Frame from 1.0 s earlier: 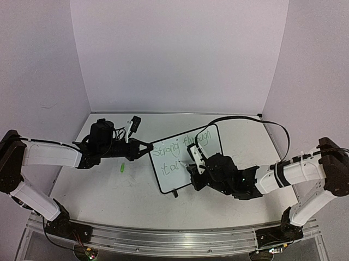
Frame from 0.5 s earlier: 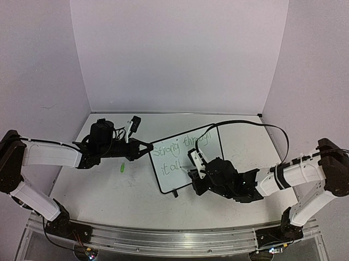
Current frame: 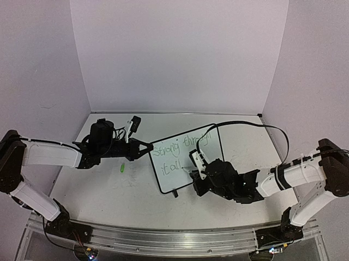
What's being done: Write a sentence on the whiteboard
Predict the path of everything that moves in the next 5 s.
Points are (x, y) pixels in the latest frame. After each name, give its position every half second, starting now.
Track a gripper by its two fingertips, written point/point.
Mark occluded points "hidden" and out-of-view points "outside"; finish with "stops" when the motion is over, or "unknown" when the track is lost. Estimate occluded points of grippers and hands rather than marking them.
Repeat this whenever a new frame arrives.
white marker pen: (191, 173) (195, 171) (202, 161) (209, 151) (216, 141) (238, 141) (236, 141) (233, 143) (222, 141) (172, 129) (141, 122)
green marker cap: (122, 167) (122, 167) (122, 167) (122, 167) (122, 167) (122, 167) hidden (122, 167) (120, 159) (116, 104) (119, 92)
left gripper: (153, 145)/(153, 148) (153, 145)/(153, 148) (152, 146)/(152, 149) (150, 146)/(150, 149) (149, 146)/(149, 150) (129, 138)/(130, 141) (128, 170)/(118, 171) (126, 168)/(118, 168) (122, 158)/(119, 159) (116, 96)/(117, 99) (116, 83)/(118, 86)
right gripper: (189, 174)/(192, 171) (193, 172)/(196, 168) (200, 162)/(203, 159) (207, 153)/(210, 149) (214, 143)/(218, 140) (236, 144)/(240, 141) (234, 144)/(238, 141) (232, 146)/(235, 143) (221, 144)/(224, 141) (170, 131)/(173, 127) (138, 123)/(141, 119)

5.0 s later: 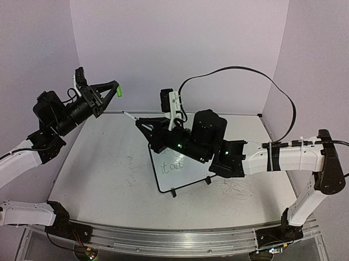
white marker pen: (139, 121) (135, 112) (133, 109) (132, 107) (129, 104) (121, 103) (115, 102) (143, 99) (226, 113) (252, 154) (246, 171)
green marker cap: (119, 91) (117, 89) (118, 88) (118, 88) (118, 87) (114, 89) (108, 89) (136, 88) (219, 105) (245, 148) (239, 164)
left gripper: (116, 82)/(118, 85) (114, 80)/(116, 83) (114, 80)/(117, 83) (115, 79)/(117, 82) (115, 79)/(117, 82) (111, 82)/(113, 84) (104, 82)/(107, 85) (107, 81)/(109, 83) (122, 82)/(125, 85) (123, 88)/(126, 92) (121, 91)/(124, 95)
right gripper: (136, 123)/(139, 119) (132, 114)/(136, 110) (130, 111)/(134, 107) (129, 108)/(133, 105) (127, 106)/(131, 102) (116, 102)/(122, 99) (111, 101)/(116, 98) (140, 99)/(144, 96) (223, 114)/(226, 111) (249, 152)/(252, 152) (244, 166)/(248, 172)

